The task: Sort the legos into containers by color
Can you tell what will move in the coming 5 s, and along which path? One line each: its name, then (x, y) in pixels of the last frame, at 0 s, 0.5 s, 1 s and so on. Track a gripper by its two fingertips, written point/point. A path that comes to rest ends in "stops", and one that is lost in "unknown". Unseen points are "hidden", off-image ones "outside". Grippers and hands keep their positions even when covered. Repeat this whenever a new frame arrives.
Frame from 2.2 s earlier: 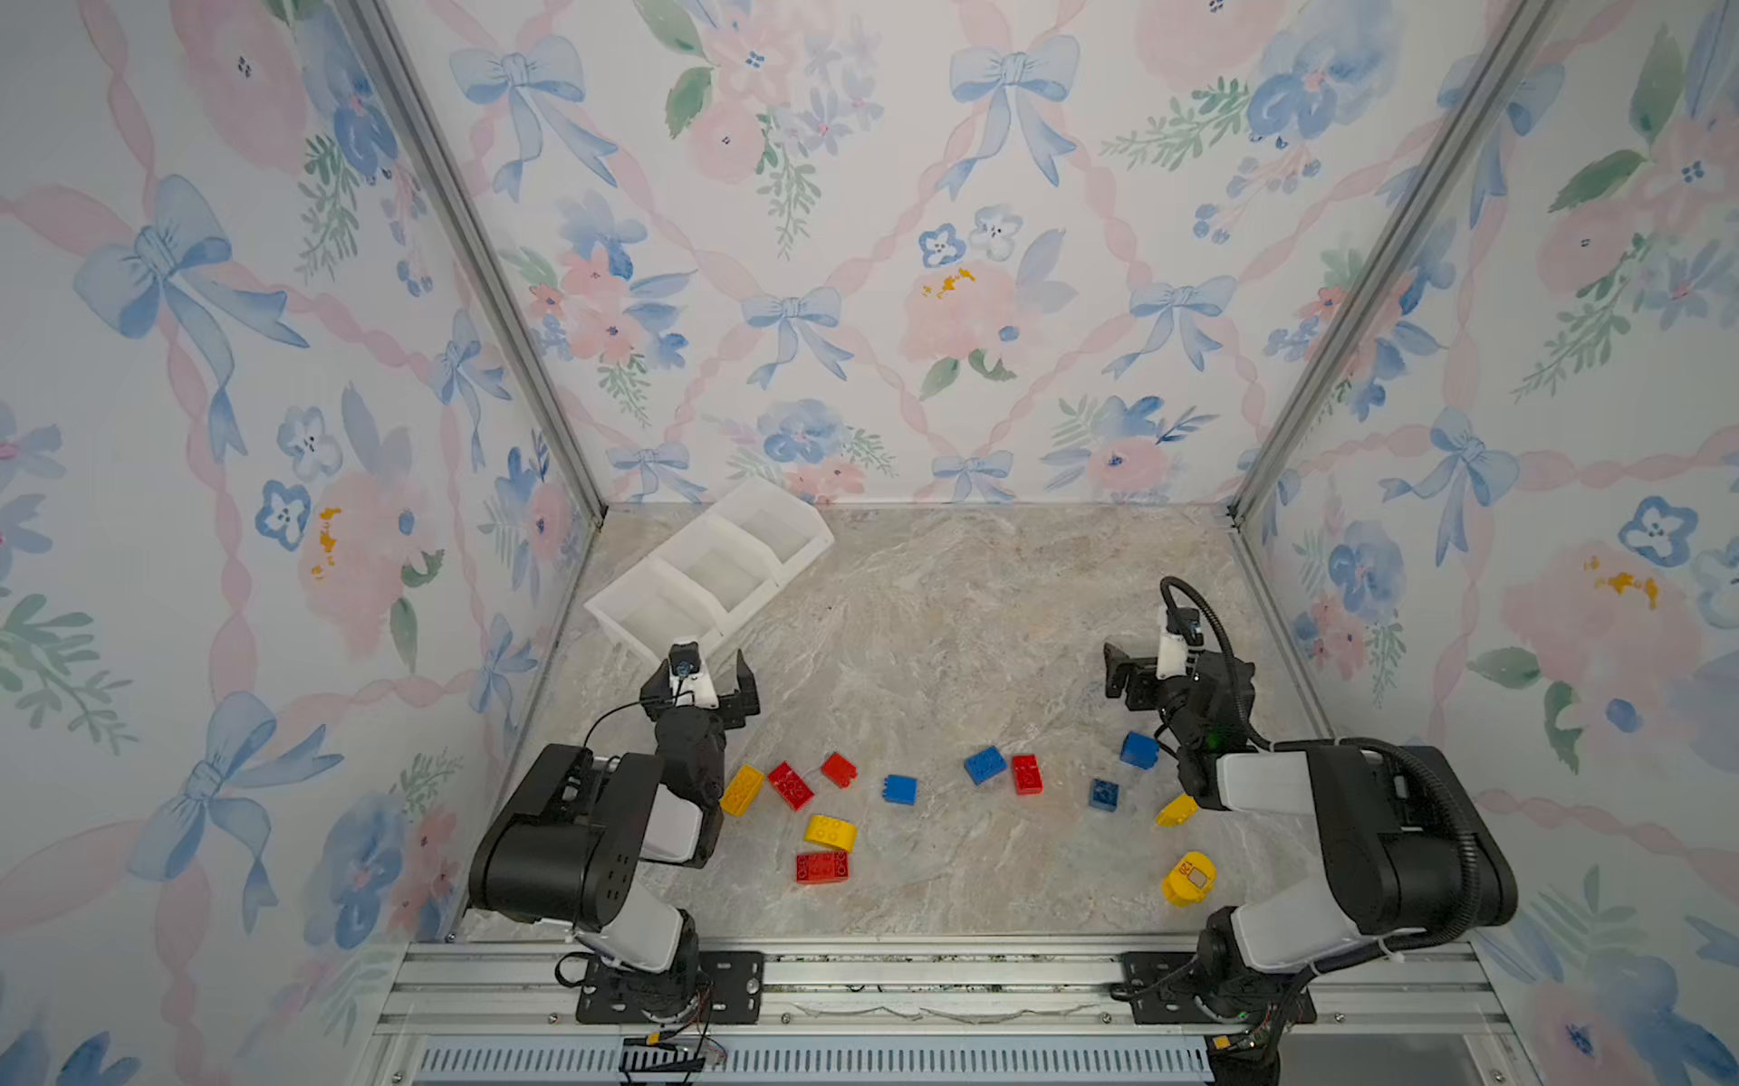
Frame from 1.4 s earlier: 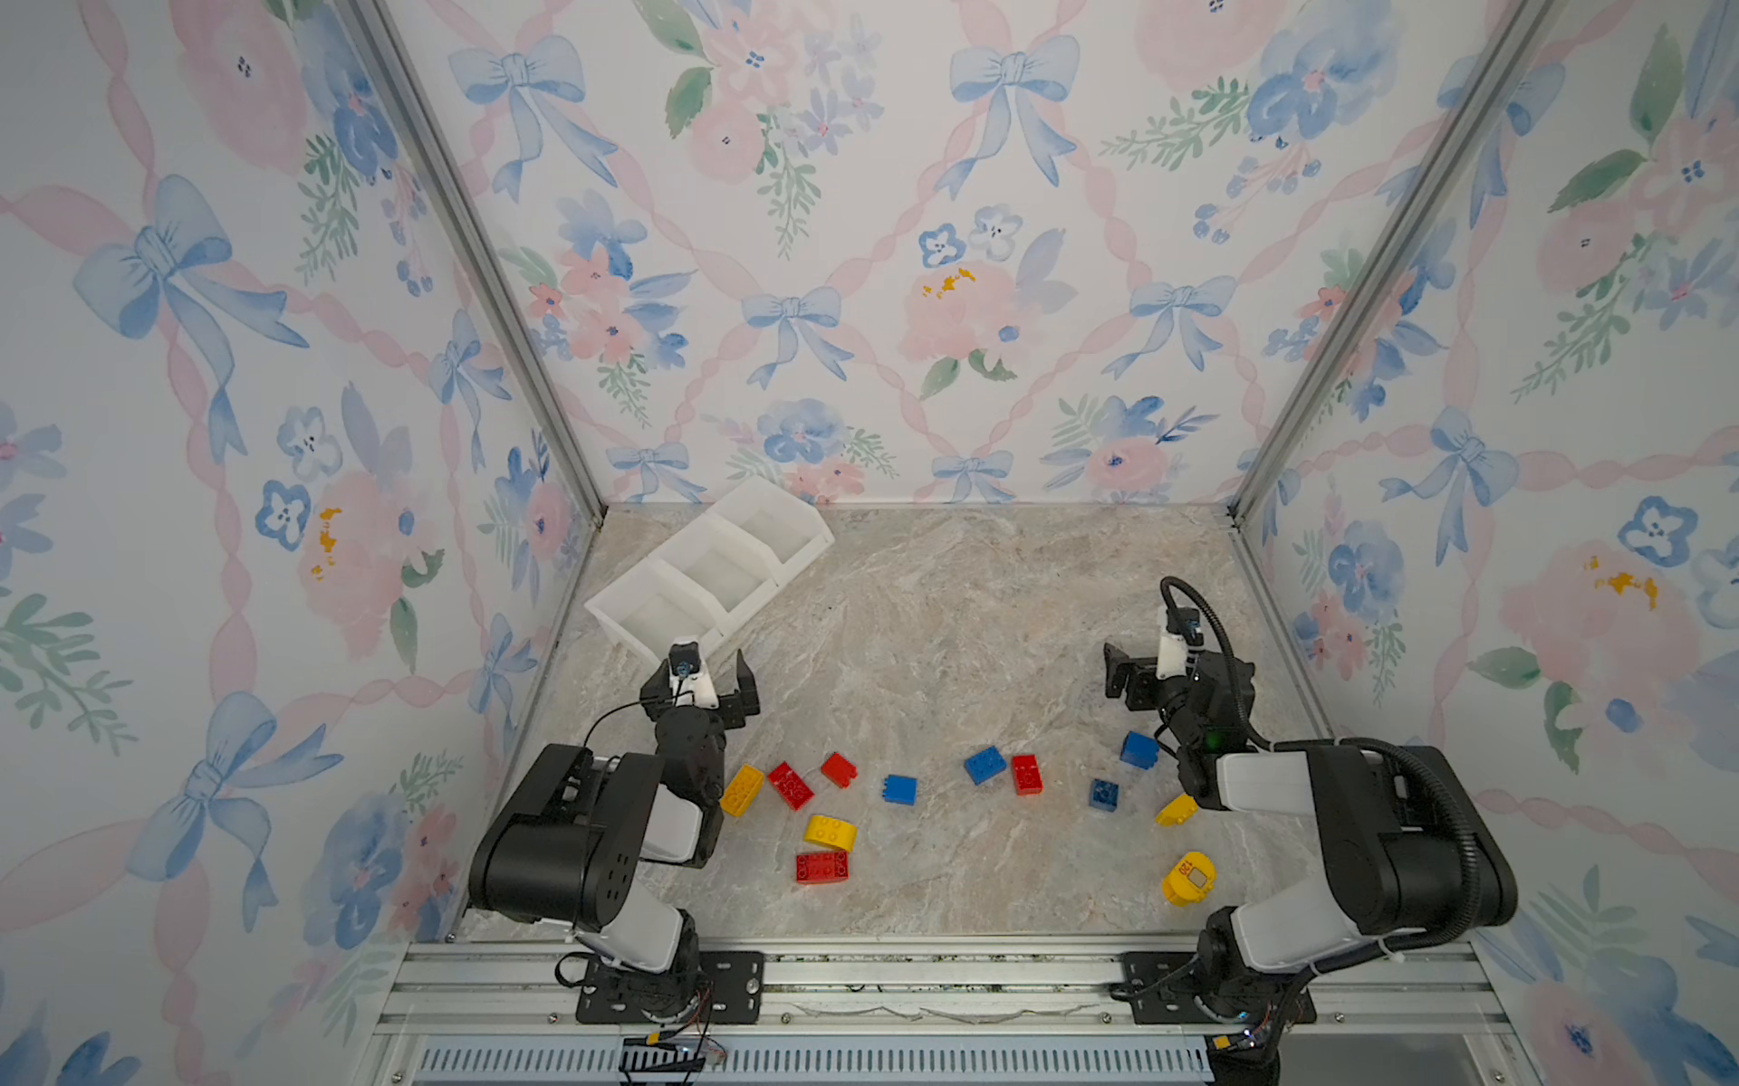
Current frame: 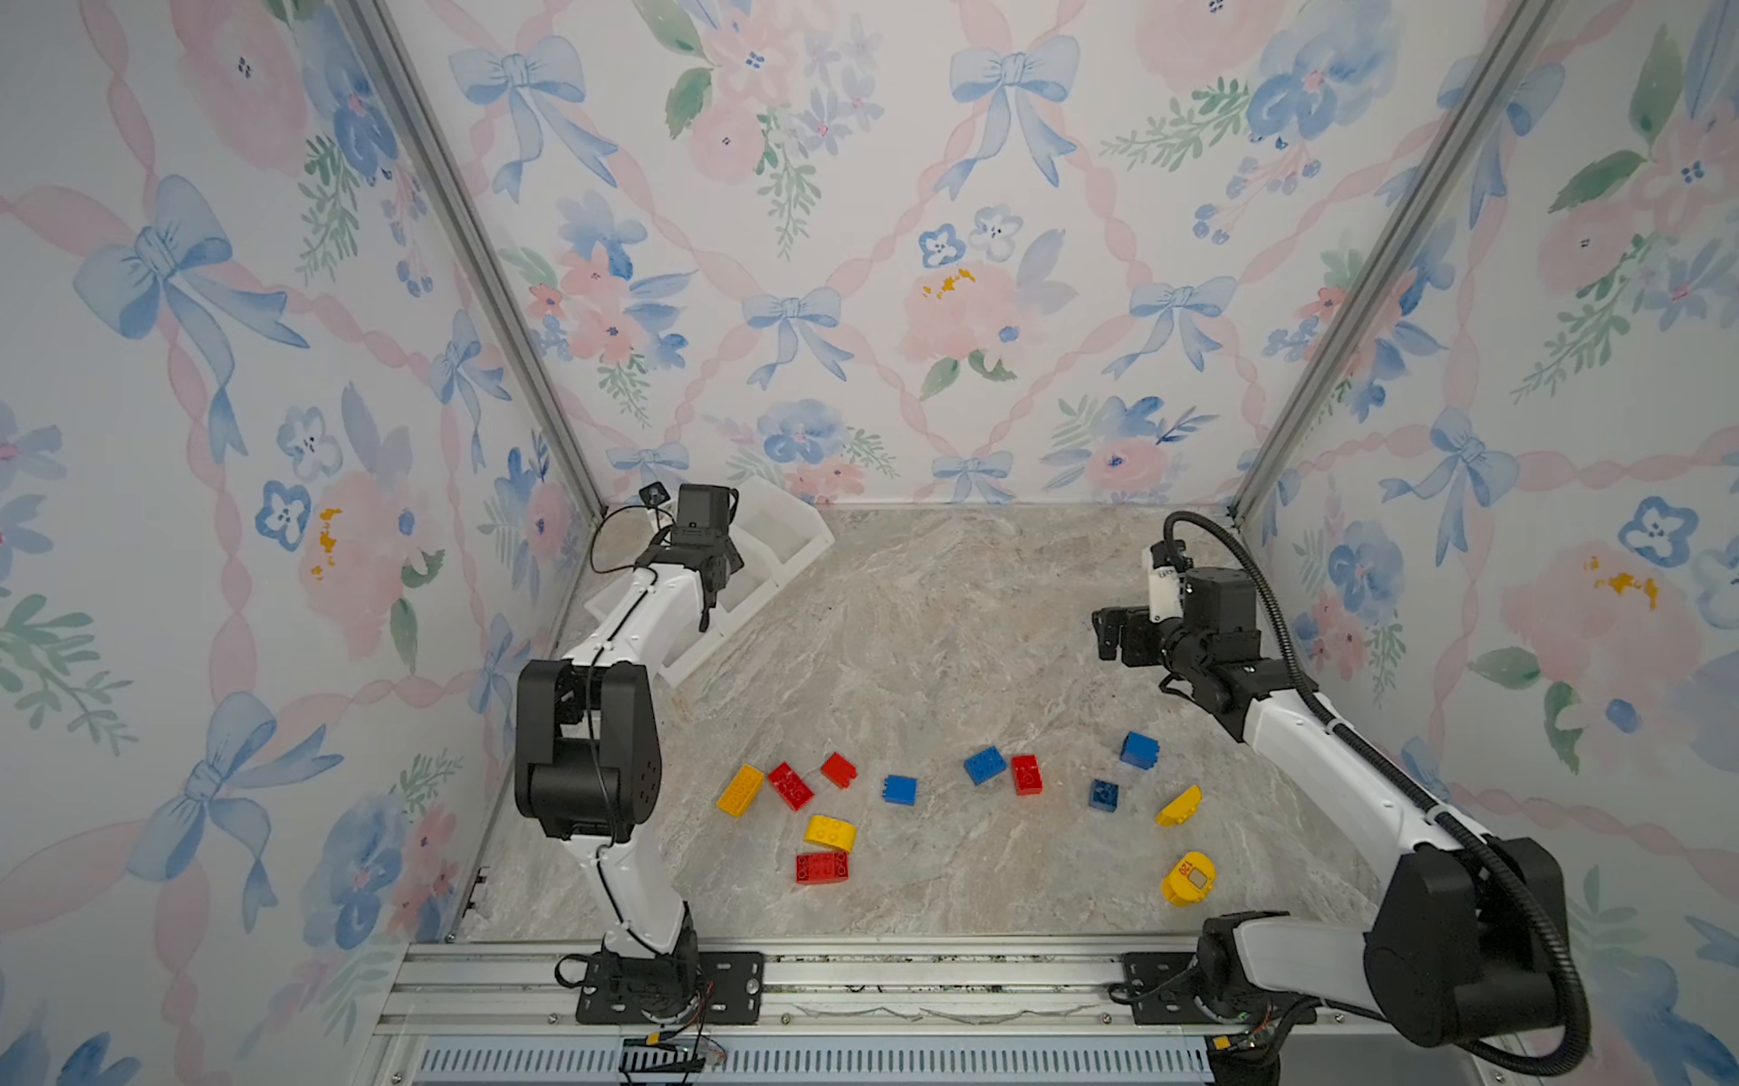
white three-compartment tray: (709, 573) (709, 573) (709, 573) (745, 576) (819, 597) (898, 628) (938, 646) stops
robot's left gripper: (664, 576)/(712, 550) (667, 591)/(706, 567) (681, 597)/(707, 581) (702, 591)/(712, 586) (785, 608)/(797, 605) (866, 637)/(878, 635) (890, 650)/(902, 648) (888, 663)/(921, 658) (875, 634)/(917, 625) (851, 657)/(895, 647) (845, 650)/(891, 638)
robot's right gripper: (1093, 616)/(1158, 612) (1078, 617)/(1142, 610) (1075, 617)/(1140, 610) (1075, 615)/(1139, 608) (1074, 615)/(1139, 608) (1084, 636)/(1150, 630) (1097, 654)/(1165, 653) (1108, 696)/(1178, 709) (1117, 732)/(1169, 749) (1124, 746)/(1160, 759) (1115, 730)/(1145, 740)

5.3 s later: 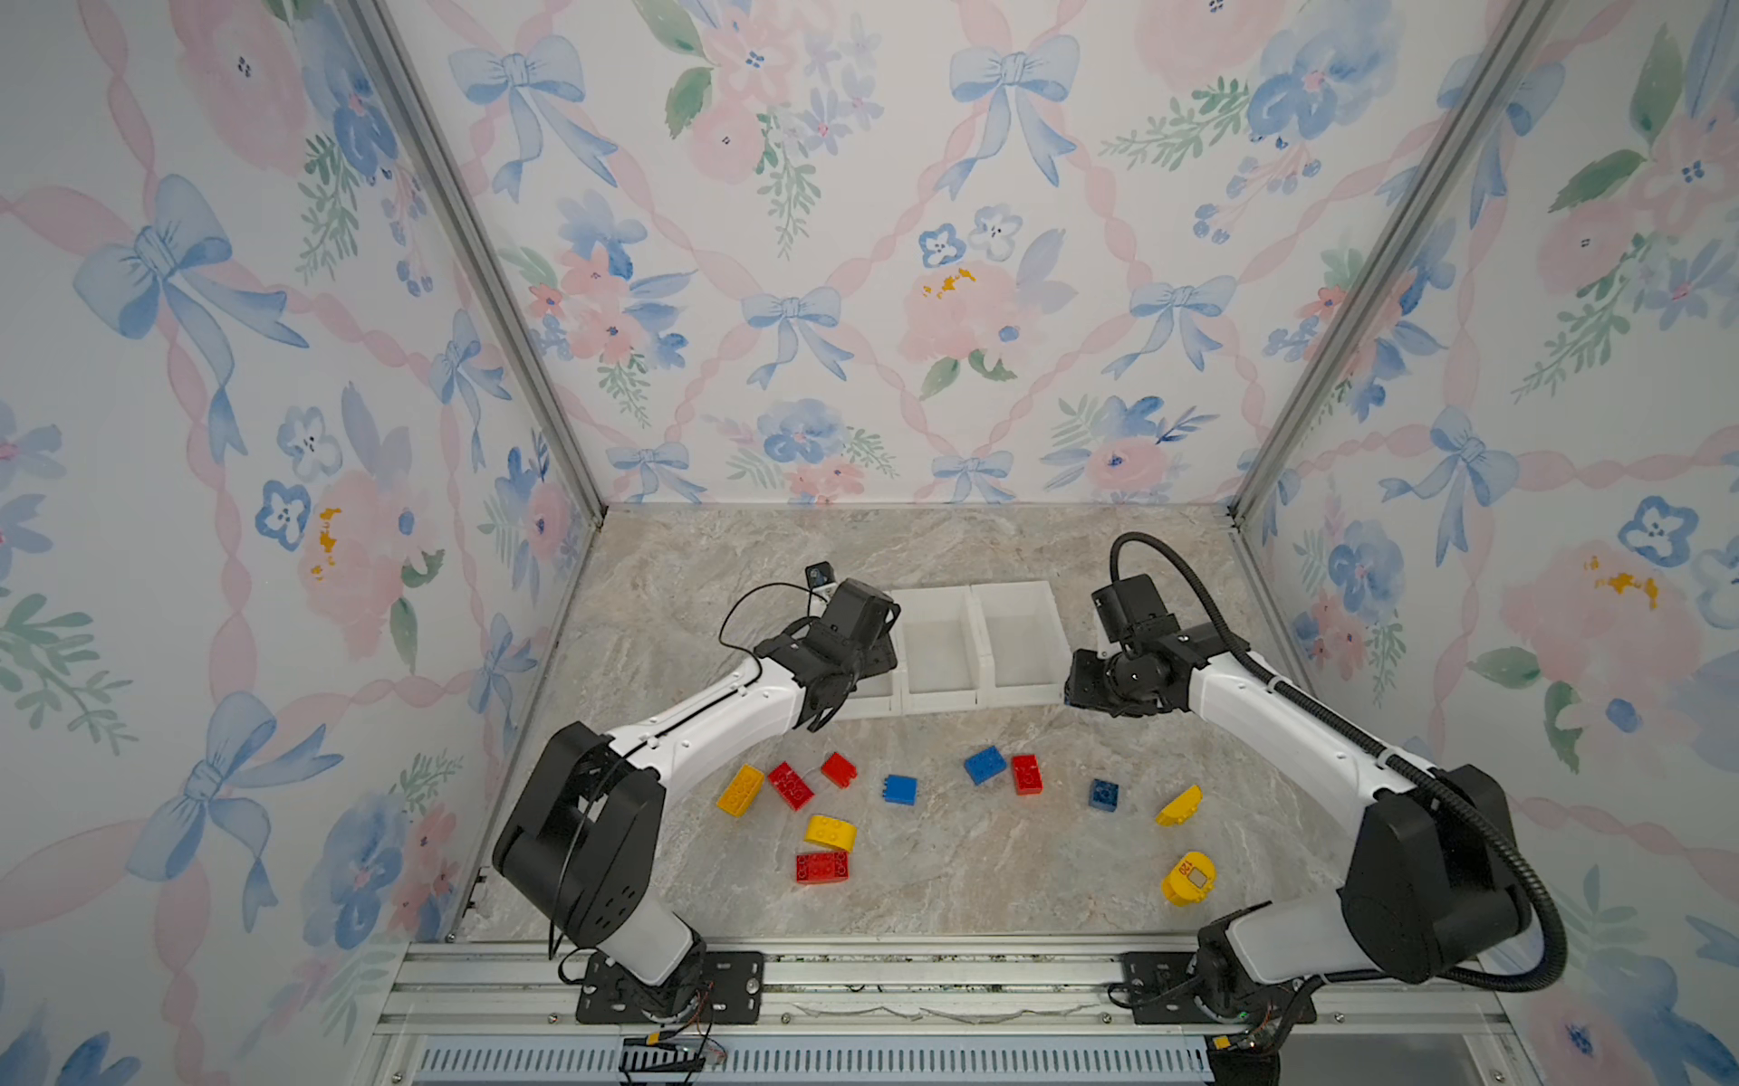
yellow curved lego brick: (1179, 806) (1179, 806) (1179, 806) (1179, 806) (1179, 806) (1179, 806) (1179, 806) (1179, 806) (1179, 806) (1179, 806) (1160, 763)
robot's left gripper: (832, 652)/(880, 638) (804, 662)/(853, 645) (768, 672)/(819, 650) (761, 675)/(812, 651) (763, 669)/(815, 647) (763, 668)/(817, 647) (775, 671)/(830, 652) (777, 678)/(832, 659) stops
robot's right gripper: (1066, 689)/(1096, 695) (964, 654)/(992, 652) (920, 644)/(947, 640) (919, 660)/(948, 655) (920, 654)/(956, 649) (977, 675)/(1023, 674) (1094, 731)/(1147, 749) (1154, 780)/(1199, 812) (1165, 794)/(1196, 823) (1171, 799)/(1188, 815) (1155, 753)/(1170, 764)

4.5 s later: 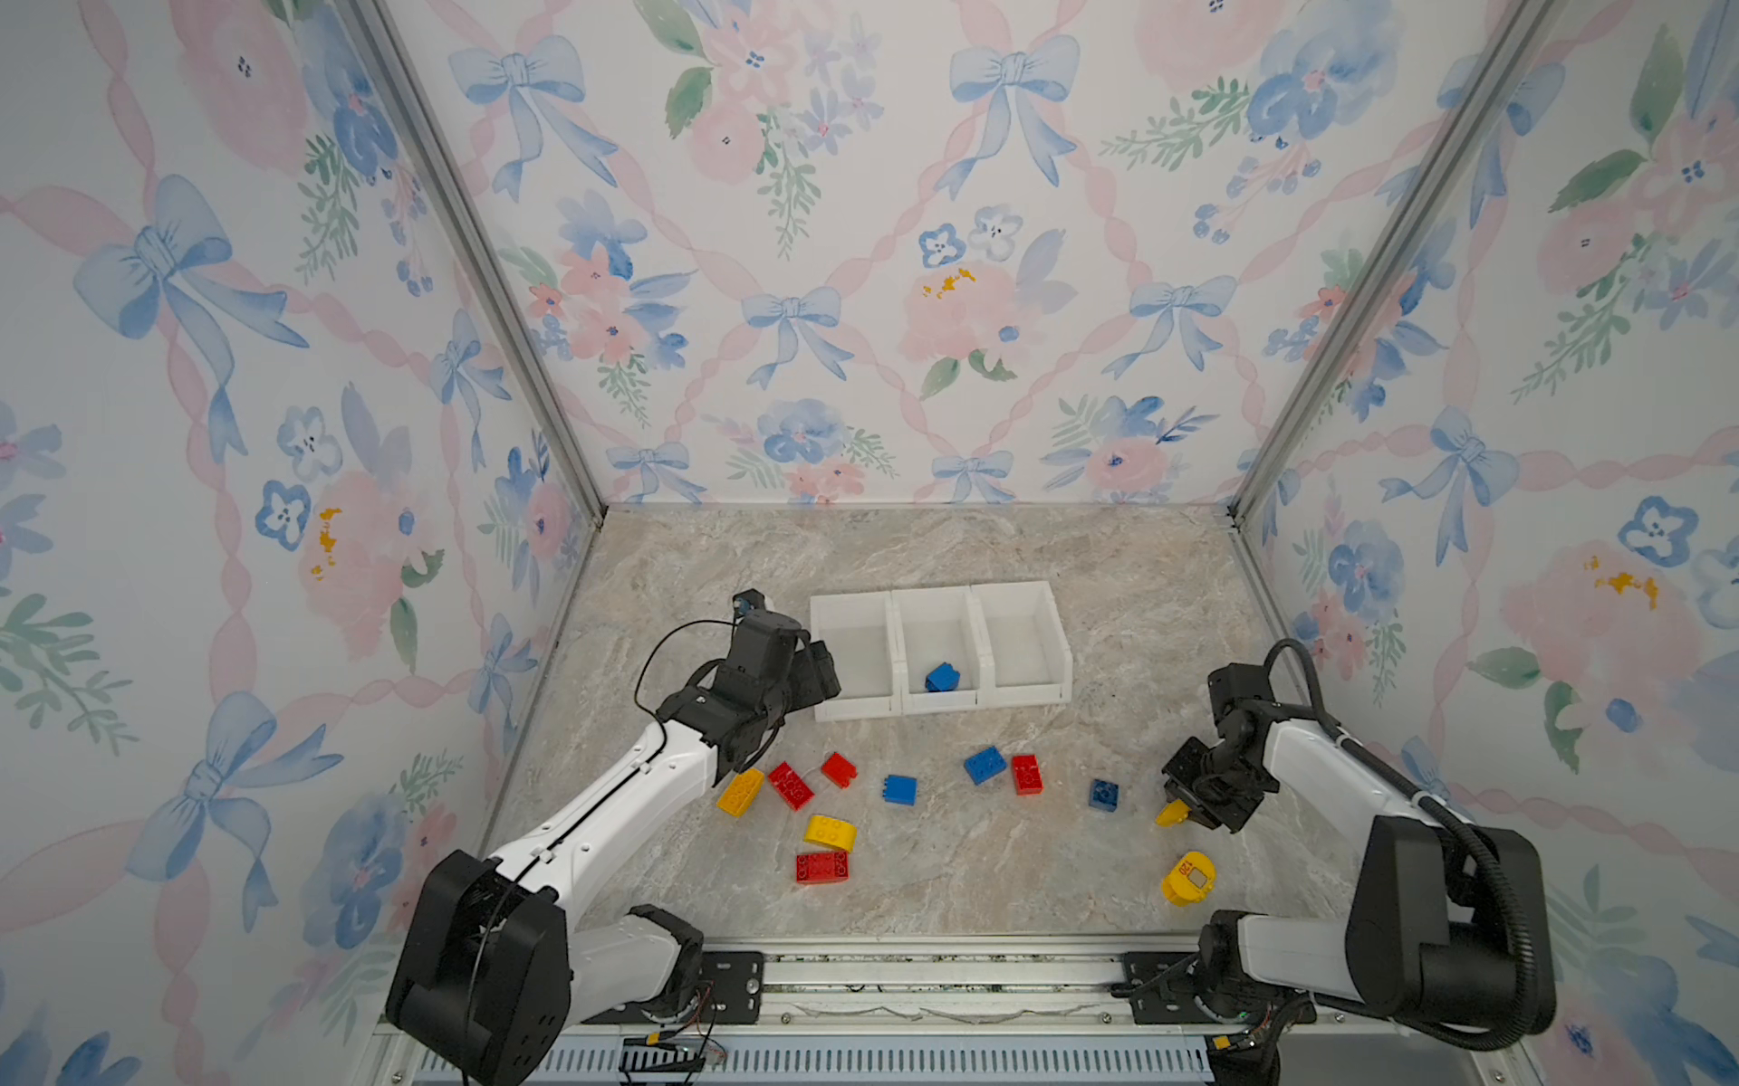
yellow curved lego brick: (1179, 806) (1160, 763) (1081, 689) (1024, 652) (1012, 660) stops
robot's left gripper: (775, 679)/(830, 660) (771, 684)/(827, 665) (758, 696)/(814, 675) (748, 710)/(803, 687) stops
robot's right gripper: (1171, 799)/(1188, 815) (1155, 753)/(1170, 764) (1064, 654)/(1080, 658) (1014, 640)/(1029, 641) (1007, 643)/(1026, 644) (1005, 643)/(1032, 645) (1050, 689)/(1088, 696) (1125, 777)/(1178, 802) (1150, 827)/(1217, 870) (1159, 843)/(1219, 893) (1168, 843)/(1215, 898)

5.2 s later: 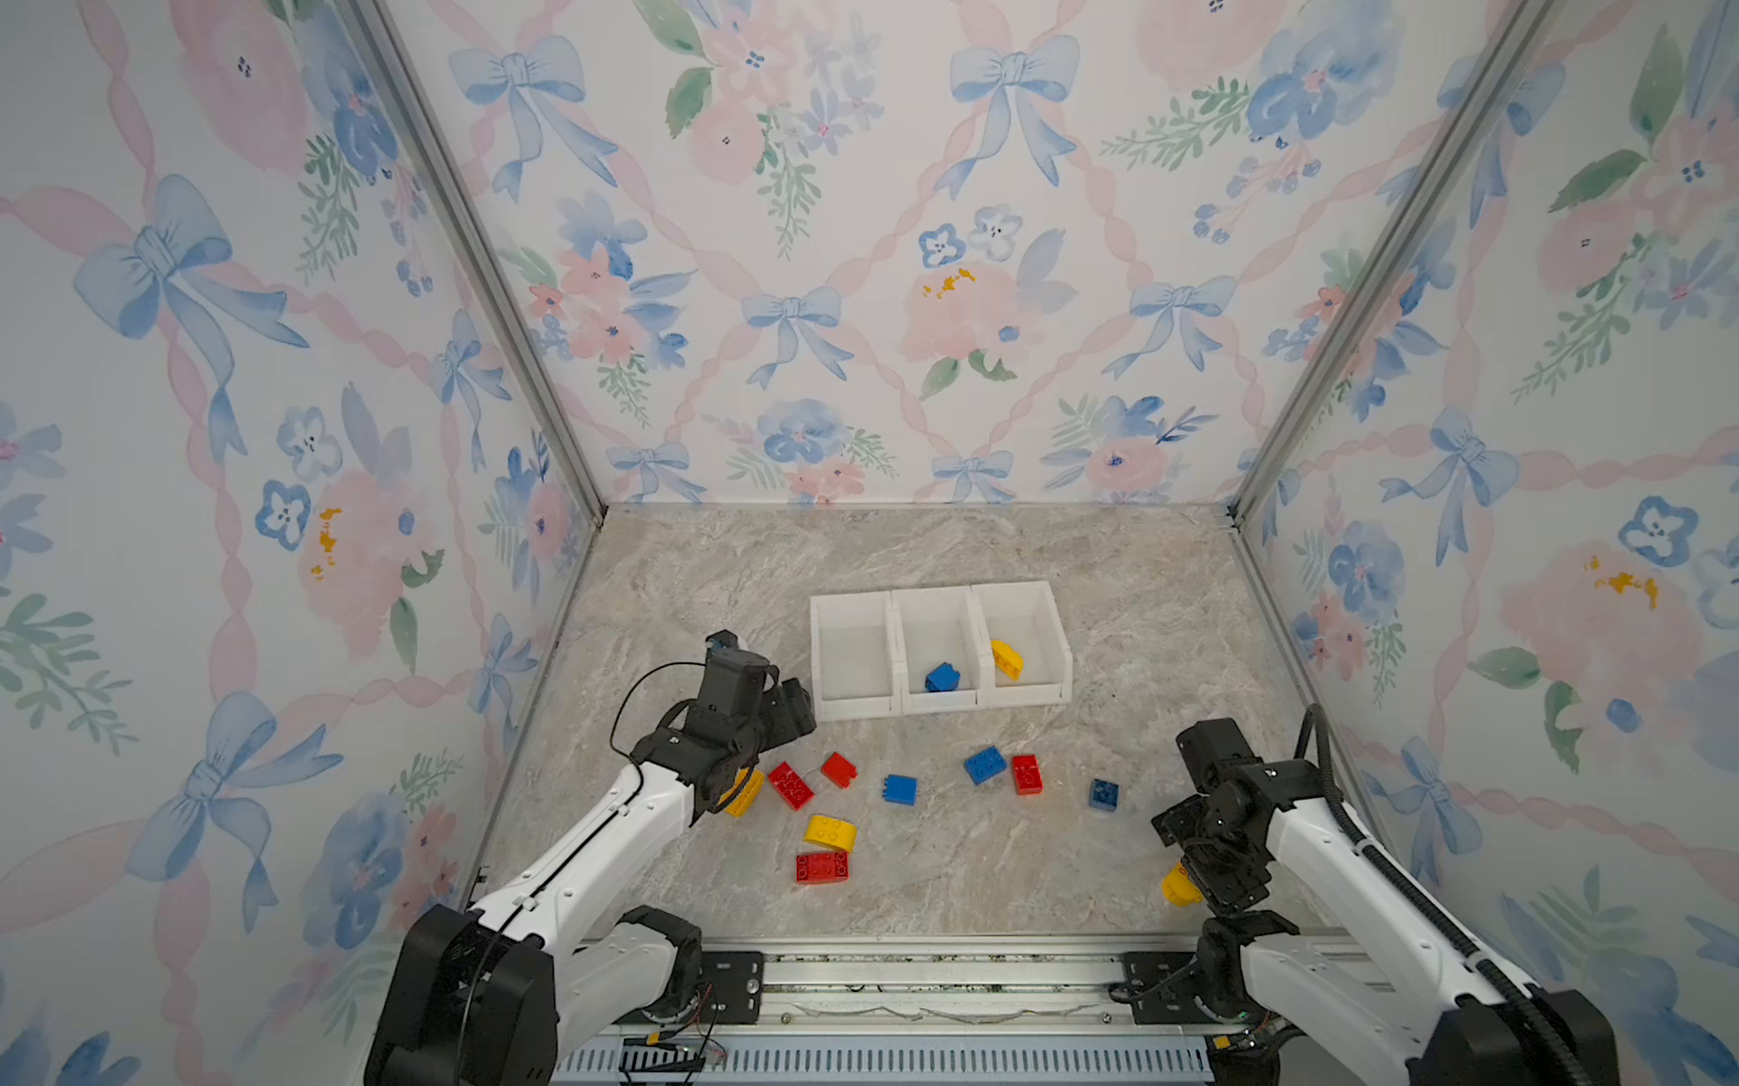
orange-yellow rounded lego piece: (1190, 877) (1187, 879) (1183, 870) (1164, 820) (1103, 698) (1061, 675) (1019, 652) stops
robot's left gripper: (753, 720)/(807, 698) (750, 719)/(804, 696) (747, 720)/(802, 697) (748, 720)/(802, 697) (750, 718)/(805, 697) (750, 718)/(804, 696) (747, 718)/(801, 696) (746, 720)/(800, 698) (747, 721)/(801, 700) (743, 743)/(794, 721) (756, 772)/(804, 750)
robot's right gripper: (1171, 846)/(1212, 904) (1174, 858)/(1199, 907) (1174, 861)/(1194, 897) (1163, 806)/(1189, 839) (1085, 682)/(1118, 699) (1008, 634)/(1041, 637) (1002, 640)/(1033, 639) (1010, 635)/(1041, 633) (1003, 636)/(1043, 633) (1004, 626)/(1050, 625) (1013, 646)/(1064, 645)

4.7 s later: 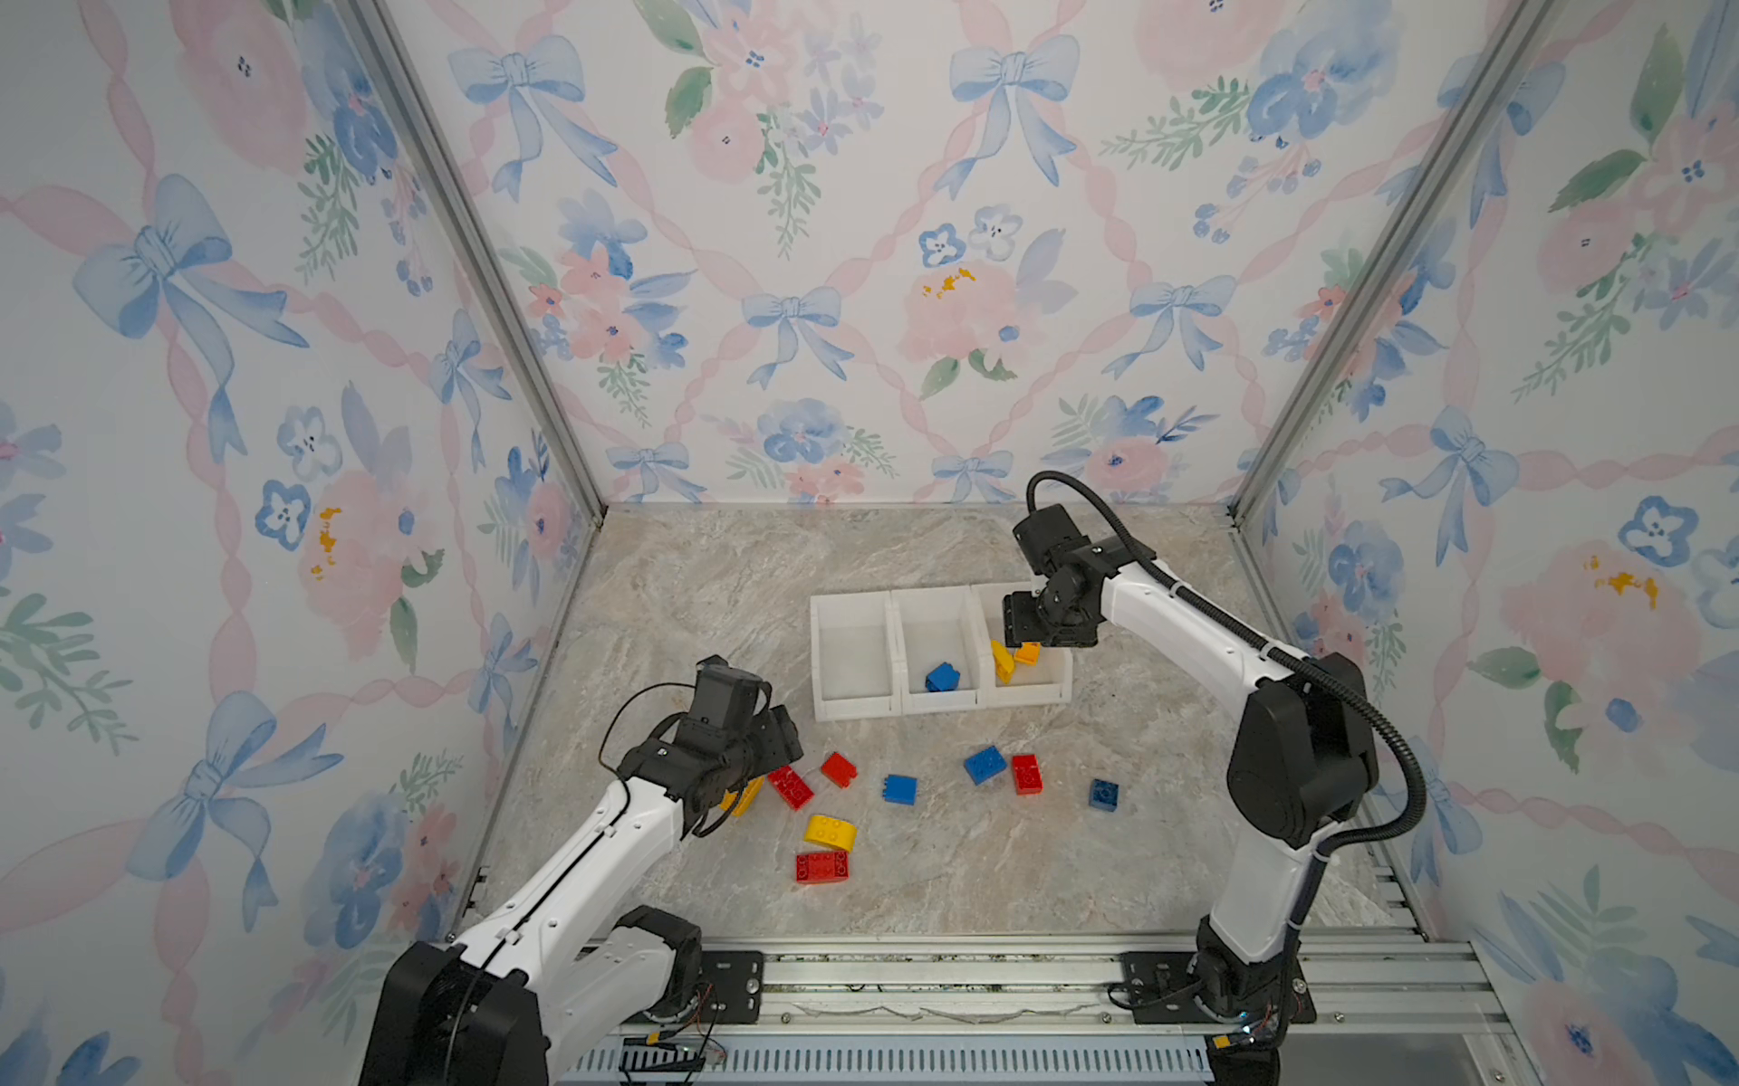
long red lego brick: (788, 785) (788, 785) (788, 785) hidden hidden hidden hidden (851, 671) stops
robot's left gripper: (745, 754)/(795, 732) (761, 781)/(807, 759) (768, 797)/(809, 776) (778, 795)/(805, 781) (784, 775)/(801, 766) (812, 682)/(830, 674) (849, 658)/(867, 653) (842, 664)/(860, 660) (839, 659)/(872, 652) stops
robot's right gripper: (1009, 636)/(1058, 635) (1016, 650)/(1066, 650) (1023, 652)/(1073, 653) (1034, 655)/(1084, 656) (1038, 666)/(1098, 670) (1046, 663)/(1110, 672) (1061, 667)/(1127, 679) (1063, 671)/(1130, 685) (1063, 671)/(1131, 686) (1067, 700)/(1134, 718) (1079, 745)/(1148, 765)

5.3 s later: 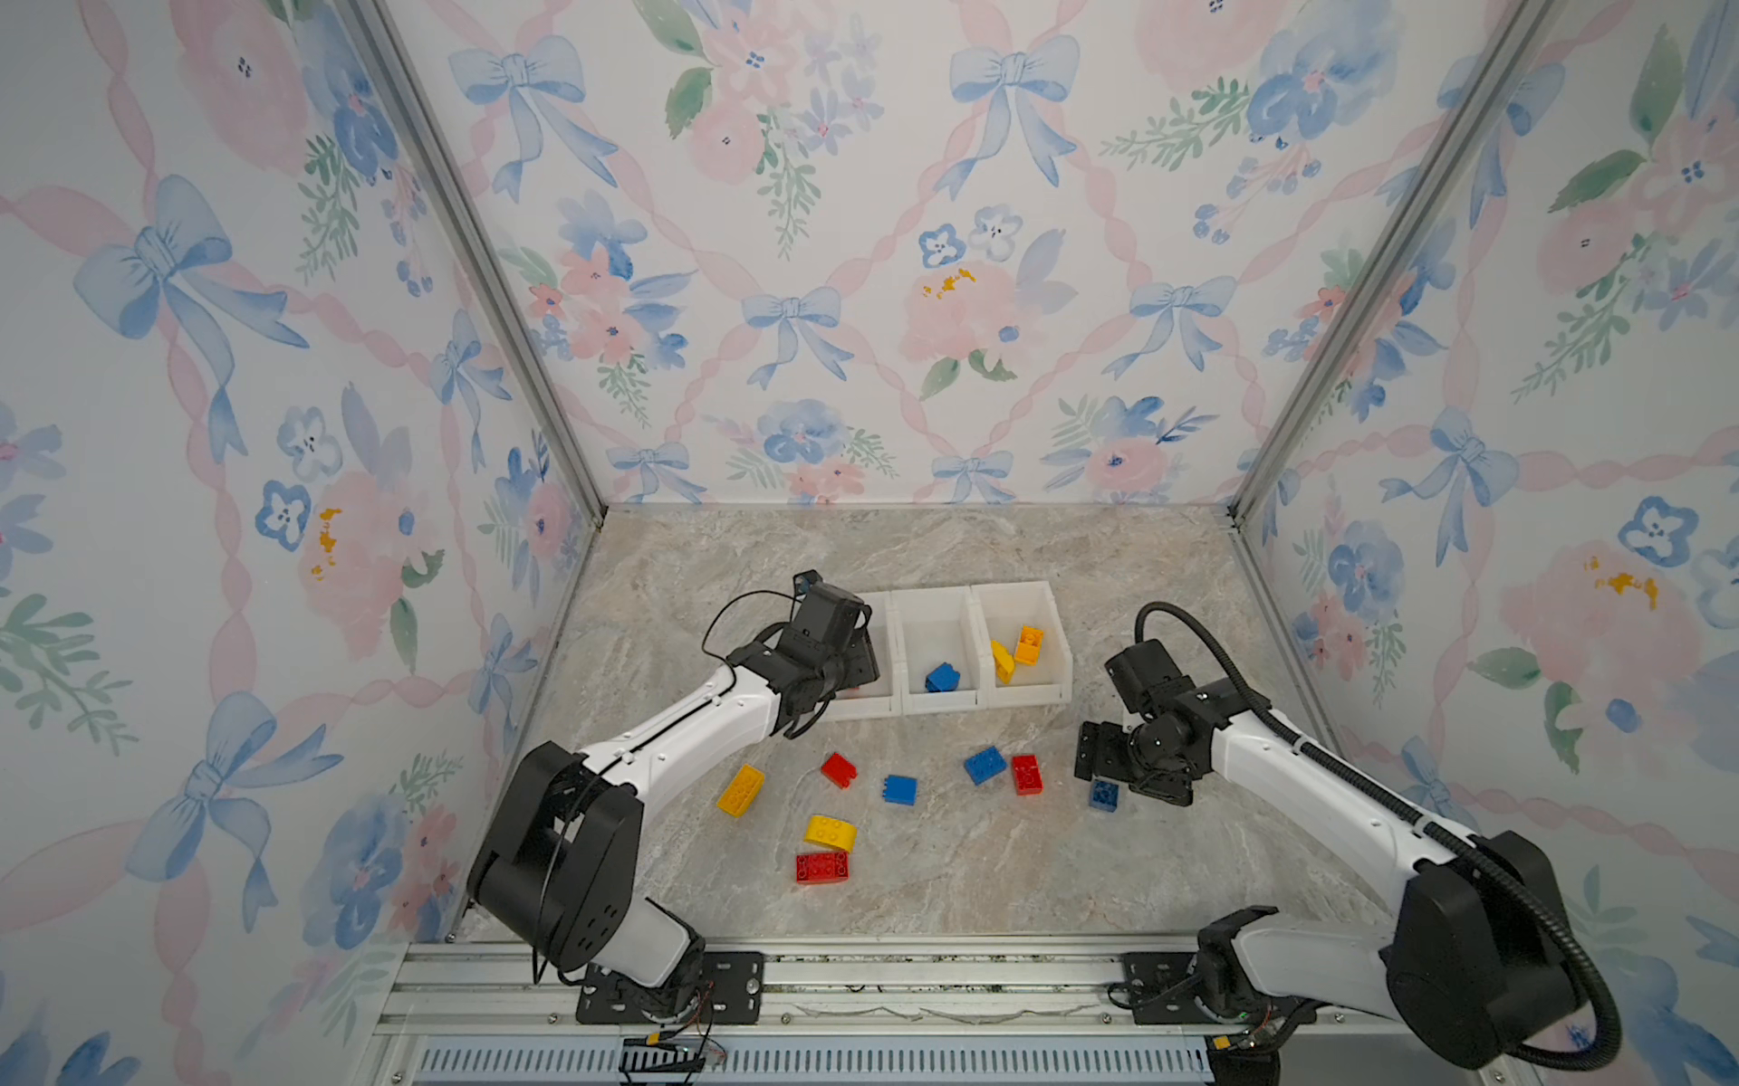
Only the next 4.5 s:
robot's left gripper: (830, 663)/(870, 651) (824, 670)/(866, 658) (821, 674)/(864, 661) (817, 677)/(862, 663) (812, 680)/(857, 665) (809, 685)/(856, 669) (802, 699)/(850, 684) (794, 702)/(842, 685) stops
robot's right gripper: (1077, 769)/(1143, 787) (1078, 792)/(1132, 805) (1084, 793)/(1119, 802) (1089, 795)/(1113, 801) (1090, 790)/(1113, 795) (1059, 714)/(1082, 718) (966, 664)/(988, 663) (918, 642)/(938, 640) stops

